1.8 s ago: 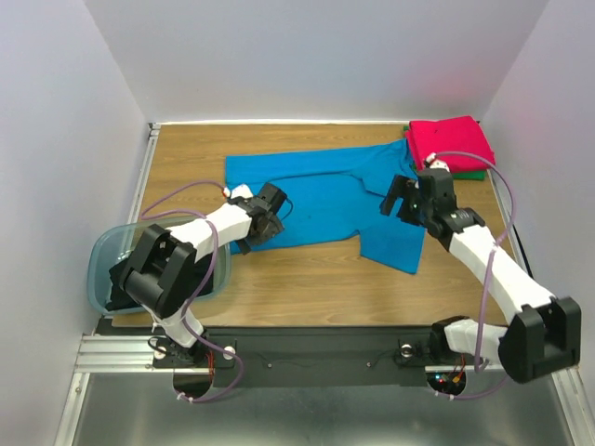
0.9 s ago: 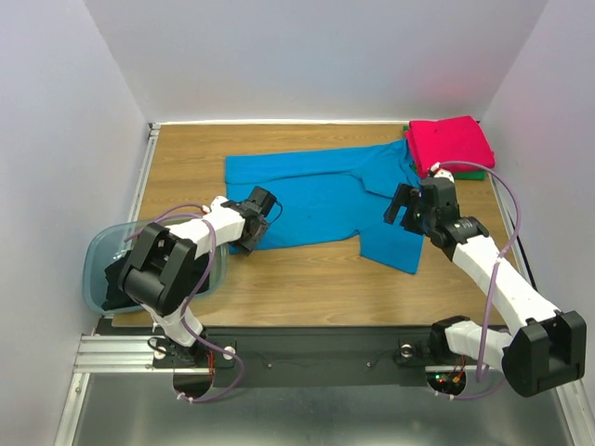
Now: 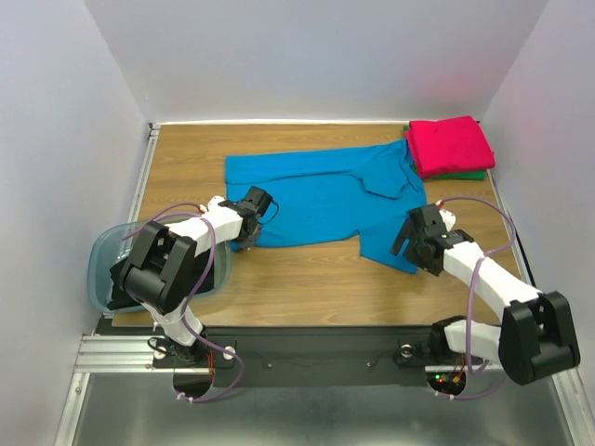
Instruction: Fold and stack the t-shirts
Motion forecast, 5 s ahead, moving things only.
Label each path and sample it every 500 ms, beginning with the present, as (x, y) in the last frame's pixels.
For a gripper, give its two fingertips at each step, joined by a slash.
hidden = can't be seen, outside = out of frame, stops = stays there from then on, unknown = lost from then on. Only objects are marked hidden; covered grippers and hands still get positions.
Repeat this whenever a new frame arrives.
blue t-shirt: (333, 200) (332, 199) (329, 195) (326, 187) (327, 181) (326, 179) (324, 178) (324, 178) (324, 178) (324, 178) (313, 174)
robot's left gripper: (249, 241)/(249, 241) (250, 241)/(250, 241) (251, 236)/(251, 236) (247, 216)/(247, 216) (245, 202)/(245, 202) (242, 187)/(243, 187) (222, 172)/(244, 155) (229, 186)/(252, 170) (234, 187)/(257, 171) (239, 174)/(263, 159) (259, 196)/(282, 181)
robot's right gripper: (397, 253)/(424, 267) (405, 262)/(409, 264) (404, 230)/(404, 230) (406, 191)/(406, 191) (405, 165)/(405, 165) (404, 156)/(404, 156) (386, 142)/(407, 152) (369, 158)/(393, 169) (348, 145)/(369, 157) (357, 151)/(380, 164) (350, 163)/(374, 172)

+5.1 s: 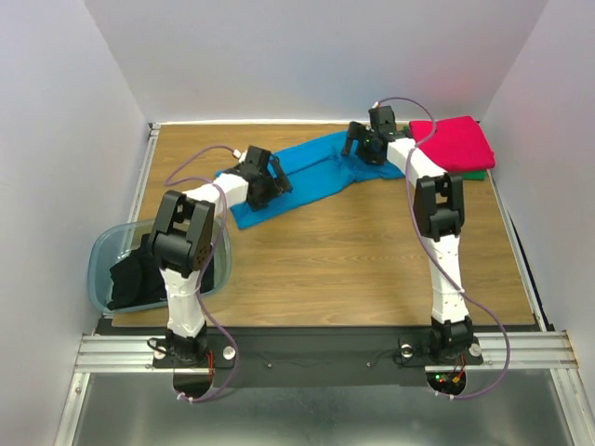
blue t-shirt: (309, 173) (313, 204) (311, 203) (311, 202) (311, 202) (311, 202) (311, 202) (317, 204) (319, 204) stops
robot's left gripper: (269, 206)/(292, 192) (329, 270)/(355, 259) (325, 249)/(354, 241) (264, 263)/(292, 250) (258, 267)/(286, 254) (256, 266)/(283, 252) (255, 272)/(282, 258) (262, 280)/(288, 267) (277, 280)/(282, 277) (282, 279)/(282, 279) (286, 284)/(286, 284)
robot's right gripper: (340, 154)/(364, 160) (317, 140)/(335, 144) (313, 137)/(330, 141) (320, 180)/(344, 184) (321, 267)/(345, 271) (325, 278)/(338, 281) (338, 281)/(338, 281) (355, 286)/(355, 286) (355, 279)/(358, 279) (356, 285)/(368, 288) (358, 292)/(358, 292)

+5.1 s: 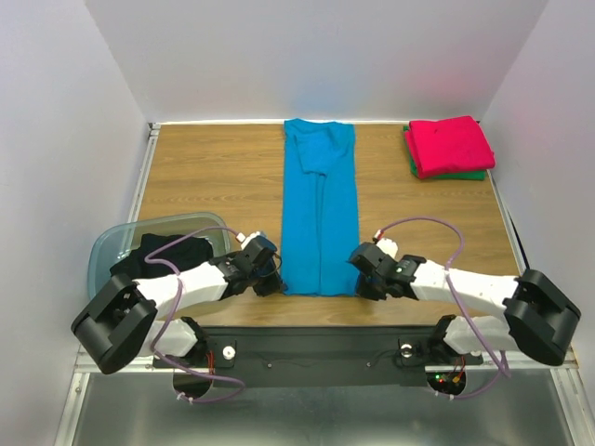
blue t-shirt: (320, 209) (322, 214) (321, 191) (320, 183) (320, 181) (320, 181) (320, 181) (321, 182) (327, 203) (332, 219) (336, 210)
robot's left gripper: (286, 287)/(286, 287) (295, 278)/(295, 278) (296, 213)/(296, 213) (291, 189)/(291, 189) (291, 182)/(291, 182) (277, 189)/(303, 181) (271, 228)/(295, 220) (287, 230)/(292, 228) (296, 256)/(296, 256) (304, 255)/(304, 255) (298, 206)/(298, 206)
robot's right gripper: (358, 294)/(358, 294) (360, 285)/(360, 285) (359, 217)/(359, 217) (354, 183)/(354, 183) (356, 183)/(356, 183) (344, 184)/(370, 193) (349, 221)/(375, 231) (353, 227)/(361, 231) (370, 250)/(370, 250) (384, 243)/(384, 243) (387, 196)/(387, 196)

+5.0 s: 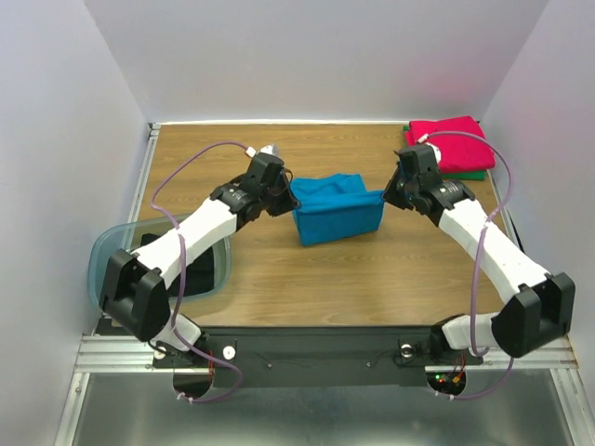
blue t-shirt: (337, 209) (332, 204) (329, 201) (328, 201) (329, 201) (332, 199) (343, 196) (401, 162) (430, 138) (435, 124) (442, 136)
robot's left gripper: (297, 203)/(297, 203) (291, 186)/(291, 186) (277, 182)/(293, 175) (260, 199)/(286, 189) (256, 239)/(282, 229) (254, 245)/(280, 234) (247, 245)/(274, 233) (244, 245)/(271, 233) (248, 244)/(275, 232) stops
robot's right gripper: (387, 194)/(387, 194) (373, 173)/(373, 173) (356, 168)/(372, 173) (358, 184)/(385, 191) (355, 191)/(379, 197) (351, 197)/(358, 199) (368, 190)/(369, 190) (424, 138)/(425, 138) (455, 111)/(456, 111) (459, 100)/(460, 100) (472, 115)/(473, 115)

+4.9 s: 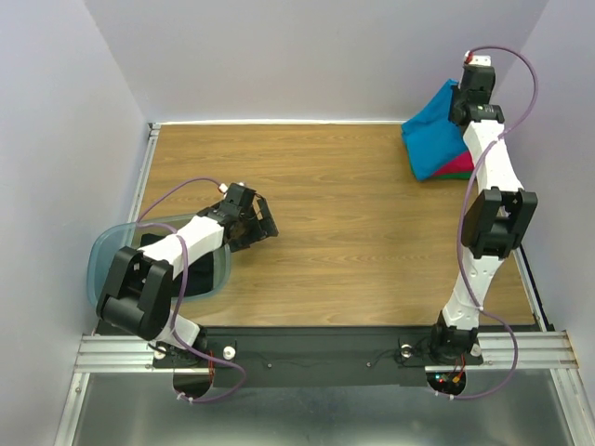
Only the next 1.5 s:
blue t-shirt: (438, 132) (453, 146) stops
robot's left gripper: (249, 244)/(276, 233) (250, 243)/(277, 232) (250, 226)/(277, 214) (249, 238)/(276, 227)
robot's right gripper: (465, 112)/(466, 113) (476, 121)/(506, 129) (464, 119)/(494, 132) (422, 219)/(447, 232)

